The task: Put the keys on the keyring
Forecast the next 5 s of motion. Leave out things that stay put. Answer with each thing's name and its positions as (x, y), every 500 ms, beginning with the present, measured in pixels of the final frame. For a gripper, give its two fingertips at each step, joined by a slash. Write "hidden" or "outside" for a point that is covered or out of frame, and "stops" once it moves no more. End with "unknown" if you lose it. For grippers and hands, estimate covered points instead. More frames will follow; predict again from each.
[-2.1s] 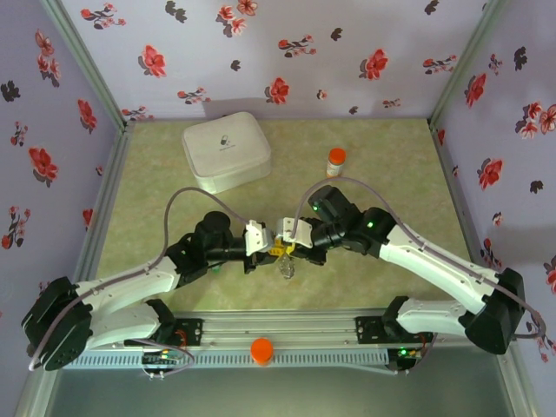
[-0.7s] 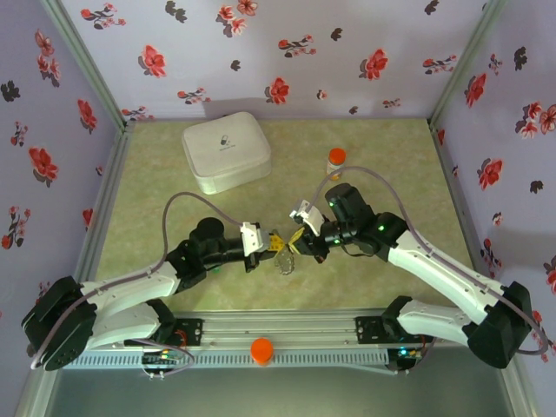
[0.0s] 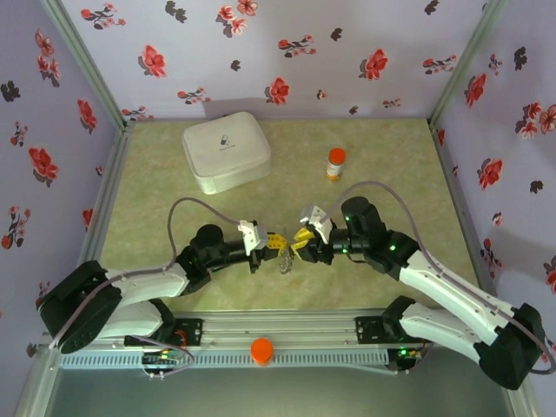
robot's right gripper: (293, 246)/(296, 238) (292, 245)/(293, 239) (293, 246)/(293, 246) (291, 247)/(291, 247) (293, 248)/(294, 240) (296, 250)/(298, 242) (296, 244)/(296, 244) (295, 249)/(297, 244) (292, 244)/(294, 237) (293, 244)/(293, 244) (290, 248)/(290, 248)

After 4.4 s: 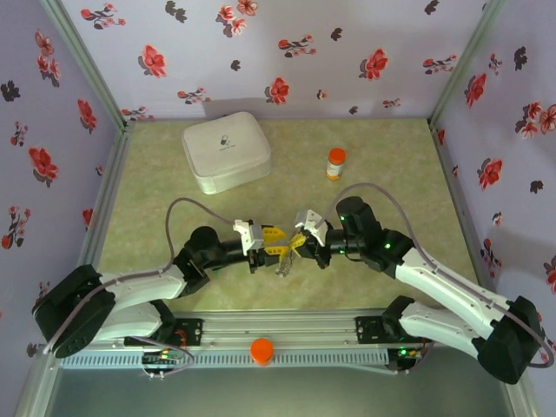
robot's left gripper: (287, 237)/(289, 248) (285, 243)/(287, 249) (287, 249)/(287, 249) (287, 245)/(287, 245) (288, 248)/(288, 248) (290, 248)/(290, 248) (290, 245)/(291, 251) (288, 243)/(289, 249) (289, 249)/(290, 253) (290, 248)/(290, 248) (288, 244)/(288, 244)
robot's right gripper: (292, 244)/(292, 244) (290, 247)/(290, 247) (292, 247)/(293, 241) (294, 250)/(296, 243) (290, 250)/(291, 248) (295, 249)/(296, 243) (293, 248)/(293, 248) (294, 250)/(294, 250) (293, 252)/(293, 251) (298, 252)/(299, 245) (295, 259)/(298, 248)

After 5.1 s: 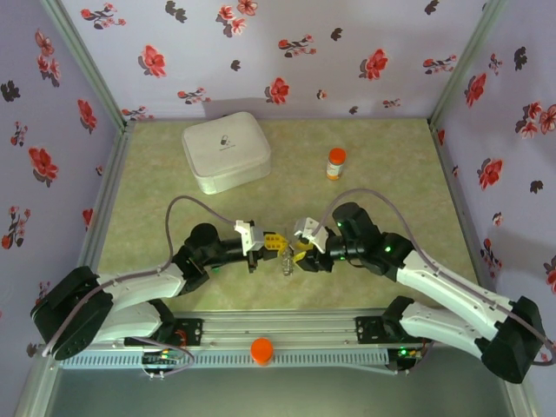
metal keyring plate with small rings: (286, 256) (284, 254) (281, 252) (281, 254) (286, 252) (261, 235) (243, 222) (267, 232) (272, 234) stops
robot's left gripper: (288, 243)/(288, 243) (286, 242)/(286, 242) (281, 240)/(281, 240) (282, 242)/(282, 242) (282, 240)/(283, 243) (232, 202)/(258, 225) (188, 194)/(223, 204) (186, 191)/(221, 194) (197, 196)/(229, 197) (243, 223)/(265, 228) (247, 227)/(269, 230)
robot's right gripper: (294, 258)/(297, 247) (290, 244)/(290, 243) (292, 238)/(292, 238) (288, 244)/(288, 244) (293, 238)/(293, 238) (273, 220)/(273, 219) (260, 212)/(260, 211) (301, 245)/(301, 244) (299, 237)/(309, 226) (300, 248)/(308, 249) (297, 253)/(303, 254)

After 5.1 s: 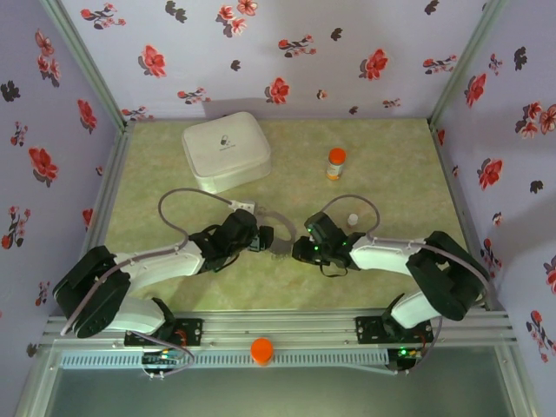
metal keyring plate with small rings: (272, 234) (271, 233) (271, 232) (274, 235) (282, 242) (291, 248) (293, 248) (290, 243) (286, 237) (284, 243) (281, 250)
robot's left gripper: (246, 228)/(269, 230) (240, 229)/(263, 231) (234, 228)/(256, 229) (233, 228)/(256, 229) (233, 227)/(255, 228) (228, 220)/(250, 220) (231, 216)/(254, 217) (232, 215)/(254, 218) (239, 197)/(259, 204) (255, 213)/(262, 223) (272, 229)/(273, 237)
robot's right gripper: (296, 252)/(301, 253) (296, 249)/(304, 251) (294, 250)/(302, 252) (291, 250)/(296, 252) (294, 249)/(294, 250) (318, 268)/(318, 268) (319, 263)/(320, 263) (320, 262)/(320, 262) (302, 228)/(302, 228) (282, 229)/(282, 229) (278, 235)/(278, 235)

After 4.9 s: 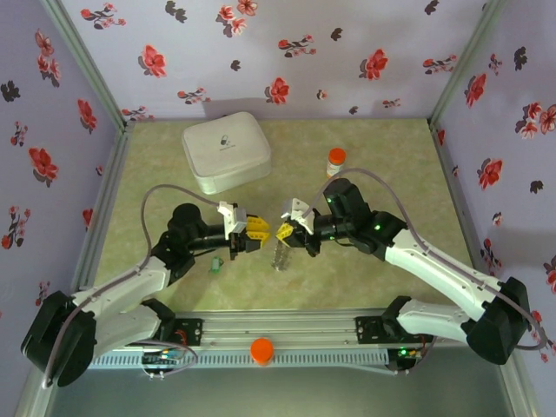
metal keyring plate with small rings: (281, 250) (279, 251) (277, 252) (275, 253) (272, 258) (273, 257) (267, 259) (268, 253) (237, 222) (201, 209) (177, 215)
robot's left gripper: (270, 227)/(271, 235) (273, 236)/(273, 242) (271, 238)/(271, 239) (266, 237)/(266, 237) (269, 243)/(269, 243) (270, 244)/(270, 244) (269, 238)/(271, 246) (271, 241)/(271, 241) (238, 205)/(238, 205) (168, 197)/(168, 197) (159, 207)/(159, 207)
robot's right gripper: (279, 235)/(279, 235) (274, 235)/(274, 234) (270, 235)/(270, 235) (284, 239)/(287, 226) (283, 248)/(284, 239) (275, 246)/(276, 242) (274, 244)/(274, 244) (274, 245)/(275, 237) (283, 234)/(288, 224) (241, 252)/(246, 246) (220, 253)/(226, 246)

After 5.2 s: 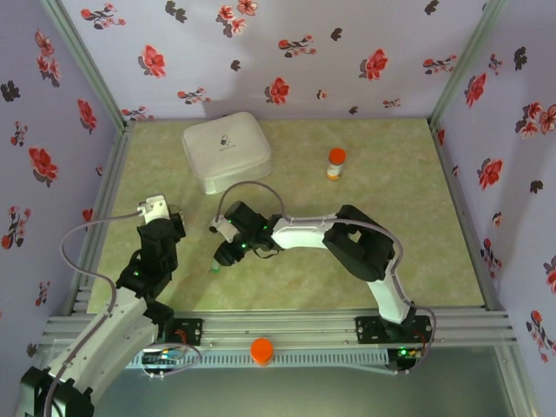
metal keyring plate with small rings: (168, 217) (172, 217) (184, 221) (227, 237) (267, 252) (272, 254) (273, 252) (273, 253) (273, 253) (271, 252) (270, 248)
key with green tag: (216, 264) (217, 261) (224, 257) (254, 246) (279, 239) (275, 242) (275, 242) (275, 242) (276, 242) (276, 242) (273, 238)
robot's left gripper: (160, 207)/(160, 207) (163, 206)/(163, 206) (169, 204)/(169, 204) (219, 207)/(219, 207) (264, 231)/(264, 231) (269, 237)/(269, 237) stops
robot's right gripper: (218, 258)/(224, 251) (217, 258)/(219, 255) (226, 256)/(226, 256) (263, 226)/(263, 226) (280, 231)/(280, 231) (277, 238)/(277, 238) (275, 238)/(275, 238) (276, 236)/(276, 236) stops

